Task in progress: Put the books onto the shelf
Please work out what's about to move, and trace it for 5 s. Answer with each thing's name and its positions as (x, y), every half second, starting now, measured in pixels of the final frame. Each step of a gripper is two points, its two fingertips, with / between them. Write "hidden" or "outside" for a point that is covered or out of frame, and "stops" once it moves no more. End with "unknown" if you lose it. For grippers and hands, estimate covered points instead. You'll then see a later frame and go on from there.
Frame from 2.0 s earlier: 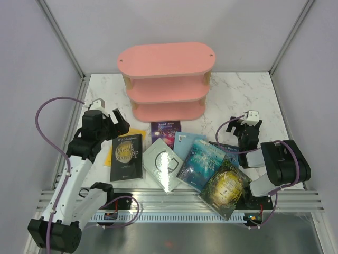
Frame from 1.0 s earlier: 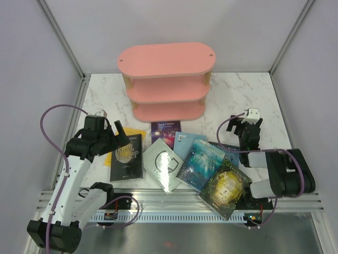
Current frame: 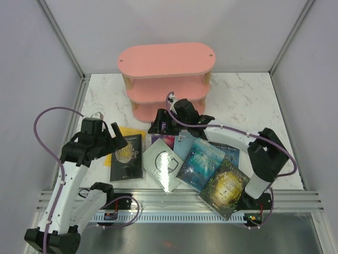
black book with moon cover: (127, 158) (127, 158) (126, 158) (125, 159) (122, 162) (132, 159) (153, 144) (147, 151) (143, 154) (143, 155) (142, 157)
pale green book with letter G: (163, 165) (163, 165) (163, 165) (162, 165) (161, 168) (160, 169) (160, 169) stops
robot's left gripper: (109, 151)/(126, 143) (107, 157)/(125, 148) (107, 158)/(124, 149) (108, 159)/(125, 151) (108, 159)/(125, 150) (107, 155)/(125, 146) (123, 151)/(138, 144) (139, 144)/(150, 136) (136, 140)/(148, 132) (133, 143)/(145, 135) (133, 148)/(145, 140)
robot's right gripper: (150, 132)/(162, 133) (136, 141)/(147, 142) (131, 142)/(142, 144) (130, 144)/(138, 145) (131, 148)/(131, 148) (144, 146)/(144, 146) (169, 129)/(169, 129) (178, 137)/(178, 137) (170, 146)/(184, 150) (159, 136)/(171, 141) (148, 135)/(154, 140)

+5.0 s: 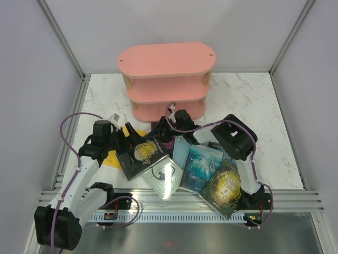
black book with moon cover: (142, 157) (143, 156) (157, 150) (164, 138) (165, 129) (164, 122) (161, 126) (156, 133) (157, 128) (164, 106) (185, 52)
robot's left gripper: (133, 148)/(145, 140) (133, 147)/(145, 140) (128, 141)/(140, 134) (139, 142)/(145, 136) (144, 138)/(145, 134) (146, 121)/(146, 119) (146, 123)/(147, 121) (146, 115)/(147, 113) (141, 109)/(145, 105) (115, 103)/(129, 97) (107, 109)/(123, 102)
robot's right gripper: (148, 136)/(153, 140) (150, 137)/(151, 137) (168, 130)/(169, 131) (181, 119)/(182, 121) (178, 114)/(179, 116) (180, 106)/(180, 108) (180, 115)/(180, 116) (170, 151)/(170, 153) (169, 151)/(170, 152) (175, 129)/(176, 130) (185, 65)/(186, 68)

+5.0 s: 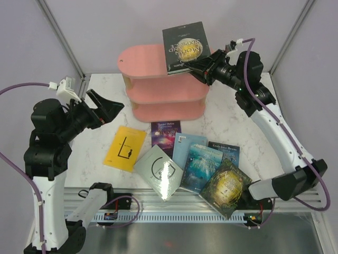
black book with moon cover: (186, 48) (194, 50) (196, 54) stops
pale green book with letter G: (159, 172) (159, 172) (159, 172) (159, 172) (159, 172) (159, 174) (161, 176) (158, 176) (151, 169) (156, 147) (161, 141)
light blue book: (188, 153) (188, 153) (188, 153) (188, 153) (188, 153) (186, 152) (181, 147) (171, 152) stops
robot's left gripper: (107, 110)/(122, 103) (106, 120)/(121, 114) (108, 119)/(123, 113) (122, 135)/(135, 126) (138, 169)/(149, 157) (139, 176)/(152, 165) (145, 172)/(156, 161) (142, 167)/(152, 158) (143, 146)/(151, 139) (140, 138)/(149, 134) (148, 145)/(150, 145)
robot's right gripper: (186, 64)/(186, 67) (191, 60)/(192, 64) (198, 60)/(199, 78) (193, 93)/(198, 105) (167, 150)/(180, 153) (158, 154)/(170, 154) (153, 159)/(164, 157) (159, 161)/(162, 161) (161, 163)/(162, 165) (170, 135)/(170, 136) (176, 132)/(176, 133)

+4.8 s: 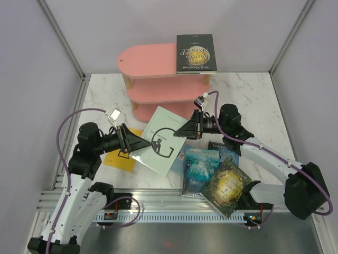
pale green book with letter G: (160, 141) (164, 140) (165, 137) (165, 131) (164, 128) (159, 112) (147, 89) (140, 60) (137, 56) stops
robot's left gripper: (148, 143)/(150, 142) (149, 151)/(149, 151) (150, 151)/(150, 151) (152, 150)/(152, 149) (153, 145)/(153, 144) (142, 122)/(142, 121) (131, 96)/(132, 94) (123, 62)/(123, 60) (122, 61)/(123, 58) (125, 65)/(127, 56) (98, 78)/(110, 62)
robot's right gripper: (174, 134)/(175, 135) (176, 129)/(176, 130) (174, 123)/(174, 124) (174, 118)/(173, 119) (172, 116)/(172, 118) (174, 114)/(173, 121) (183, 134)/(185, 138) (184, 139)/(187, 143) (184, 141)/(187, 146) stops

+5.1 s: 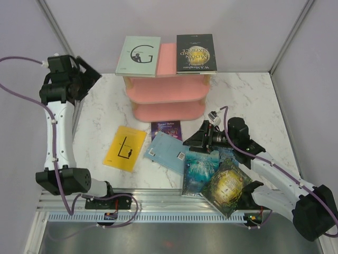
yellow book with letter L: (125, 149) (125, 149) (125, 149) (125, 149) (126, 148) (129, 144) (133, 142) (138, 138) (144, 133) (137, 86) (134, 54)
light blue book: (170, 153) (170, 153) (170, 153) (175, 152) (178, 151) stops
robot's left gripper: (88, 91)/(100, 75) (102, 148)/(114, 134) (106, 154)/(118, 140) (100, 153)/(112, 140) (105, 155)/(116, 141) (123, 148)/(129, 135) (126, 151)/(132, 137) (128, 152)/(133, 139) (125, 150)/(131, 136) (112, 135)/(122, 122) (111, 134)/(122, 121)
robot's right gripper: (183, 144)/(189, 149) (143, 150)/(154, 154) (130, 151)/(142, 155) (138, 145)/(151, 150) (129, 146)/(143, 150) (125, 145)/(139, 150) (137, 144)/(138, 144) (147, 153)/(148, 154) (151, 142)/(153, 143) (126, 92)/(127, 93) (146, 51)/(147, 53)

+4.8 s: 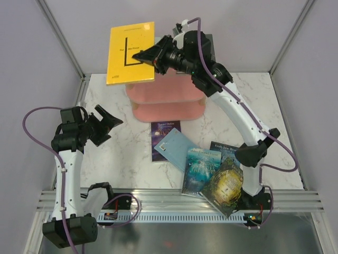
yellow book with letter L: (131, 53) (139, 54) (147, 56) (150, 56) (147, 54) (143, 51) (141, 50) (144, 51) stops
robot's left gripper: (111, 135)/(122, 121) (113, 134)/(123, 120) (113, 132)/(124, 118) (113, 128)/(123, 114) stops
robot's right gripper: (135, 57)/(136, 59) (142, 56)/(143, 58) (150, 41)/(157, 58) (154, 51)/(161, 64) (159, 60)/(159, 60) (152, 55)/(153, 56) (158, 40)/(165, 57) (159, 44)/(167, 60) (152, 47)/(160, 62) (153, 47)/(162, 63) (165, 57)/(167, 61)

